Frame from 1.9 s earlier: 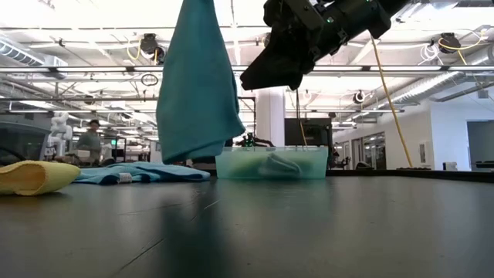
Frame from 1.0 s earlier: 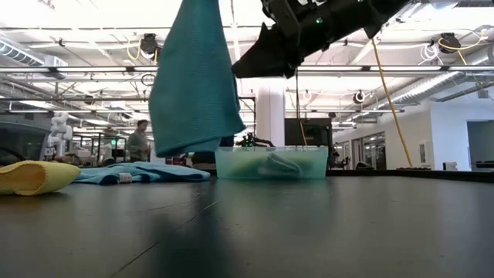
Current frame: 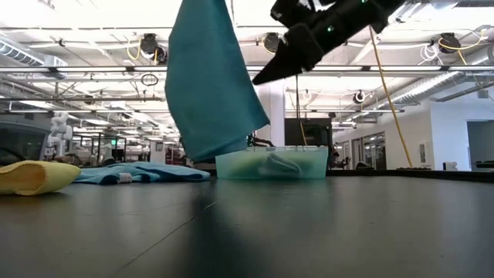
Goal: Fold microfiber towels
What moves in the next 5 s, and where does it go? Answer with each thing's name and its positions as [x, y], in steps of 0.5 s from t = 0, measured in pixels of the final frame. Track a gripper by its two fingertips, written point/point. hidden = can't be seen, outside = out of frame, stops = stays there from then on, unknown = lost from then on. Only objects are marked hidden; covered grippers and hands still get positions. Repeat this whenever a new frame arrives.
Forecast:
teal microfiber towel: [213, 83] [213, 83] [212, 83] [211, 83] [207, 83] [207, 83] [206, 83] [203, 82] [220, 86] [265, 83] [277, 85]
robot's left gripper: outside outside outside outside outside outside outside outside outside outside [222, 3]/[222, 2]
robot's right gripper: [253, 84]/[254, 85] [253, 76]/[255, 78] [260, 86]/[261, 88] [252, 70]/[254, 75] [251, 65]/[252, 70] [248, 73]/[250, 78] [240, 74]/[243, 79] [242, 97]/[244, 99] [260, 106]/[260, 106] [305, 9]/[305, 9] outside

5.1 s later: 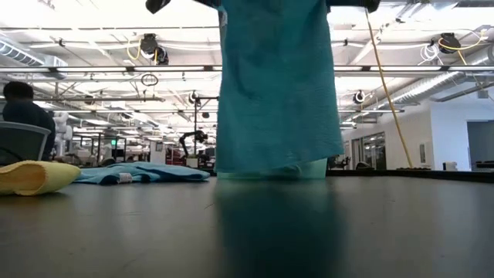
teal microfiber towel: [277, 86] [273, 105] [276, 106] [283, 109] [295, 124] [306, 121] [305, 98] [306, 84] [303, 98] [300, 107] [283, 116]
robot's left gripper: [221, 7]/[221, 7] [219, 30]/[219, 30] [226, 34]/[227, 33] [220, 40]/[220, 39] [216, 72]/[216, 71] [232, 42]/[232, 42] [257, 3]/[257, 2] [238, 17]/[238, 17] [233, 32]/[233, 31] [228, 50]/[228, 50] [226, 54]/[226, 54]
robot's right gripper: [322, 3]/[322, 3] [342, 49]/[342, 49] [340, 48]/[340, 48] [355, 63]/[355, 63] [396, 85]/[396, 85] [416, 69]/[416, 69] [374, 37]/[374, 37] [364, 2]/[364, 2] [369, 27]/[369, 27] [368, 34]/[368, 34] [364, 42]/[364, 42]

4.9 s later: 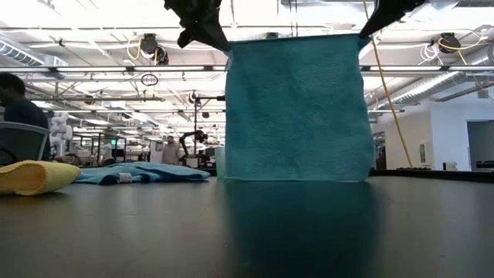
teal microfiber towel: [296, 110] [228, 137] [231, 137] [232, 130] [225, 127] [218, 124] [209, 121] [208, 122] [207, 122] [203, 123] [199, 125]
robot's left gripper: [226, 54]/[226, 54] [219, 59]/[219, 59] [224, 52]/[224, 52] [227, 35]/[227, 35] [224, 11]/[224, 11] [217, 5]/[217, 4] outside outside outside outside outside
robot's right gripper: [364, 41]/[364, 41] [377, 51]/[377, 51] [351, 89]/[351, 89] [318, 118]/[318, 118] [299, 131]/[299, 138] [294, 143]/[293, 154] [265, 109]/[263, 119] [260, 151]/[257, 159] [261, 154]/[256, 163] [258, 155]/[255, 161] [249, 101]/[249, 101]

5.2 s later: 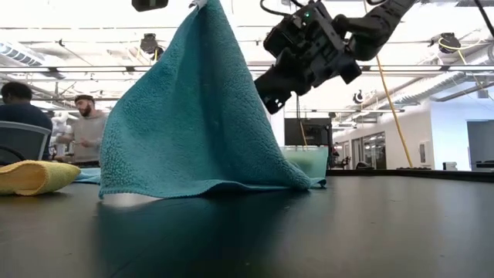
teal microfiber towel: [197, 126] [174, 151] [176, 156] [177, 157] [171, 157] [170, 157] [165, 157] [165, 157] [167, 157] [232, 148] [265, 137]
robot's left gripper: outside [158, 40]/[159, 40] [157, 58]/[158, 58] [166, 63]/[166, 62] [169, 62]/[169, 61] [175, 59]/[175, 58] [175, 59]/[176, 58] [178, 59]/[178, 58] [179, 58]/[179, 58] [210, 73]/[210, 73] [250, 53]/[250, 53]
robot's right gripper: [249, 88]/[249, 88] [245, 138]/[242, 141] [290, 174]/[283, 181] [291, 156]/[285, 170] [268, 177]/[264, 189] [267, 180]/[266, 190] [259, 171]/[257, 183] [245, 175]/[245, 186] [243, 173]/[243, 173] [283, 85]/[283, 85] [323, 77]/[323, 77]

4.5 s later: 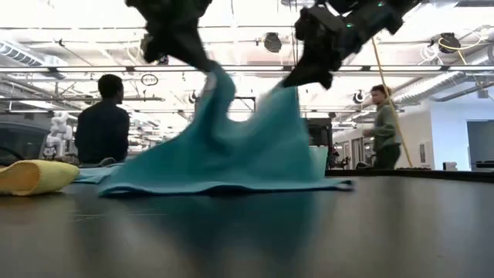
teal microfiber towel: [232, 148] [265, 137] [299, 126] [302, 118] [305, 116] [314, 128] [313, 116] [304, 84] [307, 103] [326, 128] [346, 146]
robot's left gripper: [210, 73]/[210, 73] [250, 53]/[250, 53] [247, 57]/[247, 57] [241, 43]/[241, 43] [232, 51]/[232, 51] [244, 70]/[244, 69] [248, 62]/[248, 62] [229, 18]/[229, 18] [227, 45]/[227, 45] [228, 86]/[228, 86] [237, 109]/[237, 109]
robot's right gripper: [283, 85]/[283, 85] [323, 77]/[323, 77] [339, 64]/[339, 64] [346, 52]/[346, 52] [379, 65]/[379, 65] [408, 78]/[408, 78] [403, 65]/[403, 65] [355, 7]/[355, 7] [371, 37]/[371, 37] [405, 56]/[405, 56] [478, 90]/[478, 90]

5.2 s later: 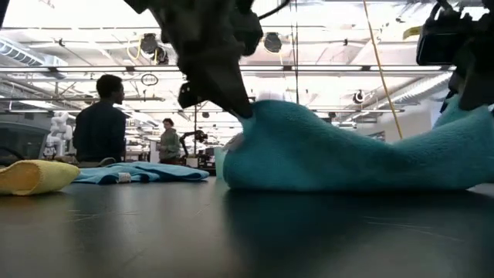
teal microfiber towel: [354, 154] [349, 160] [340, 163] [340, 171] [334, 172] [335, 175] [335, 178] [333, 179] [342, 182] [358, 184] [357, 184]
robot's left gripper: [247, 117]/[247, 117] [251, 133]/[251, 133] [242, 143]/[242, 143] [239, 164]/[239, 164] [239, 160]/[243, 160] [244, 151]/[250, 149] [261, 153]/[266, 151] [249, 180]/[254, 179] [242, 185]/[249, 183] [241, 173]/[250, 170] [247, 161]/[255, 159]
robot's right gripper: [467, 108]/[467, 108] [411, 140]/[411, 140] [395, 141]/[395, 141] [402, 160]/[402, 160] [396, 160]/[397, 161] [364, 117]/[366, 120] [393, 135]/[393, 140] [418, 174]/[418, 174] [453, 193]/[453, 193] [454, 154]/[454, 154] [407, 124]/[407, 125]

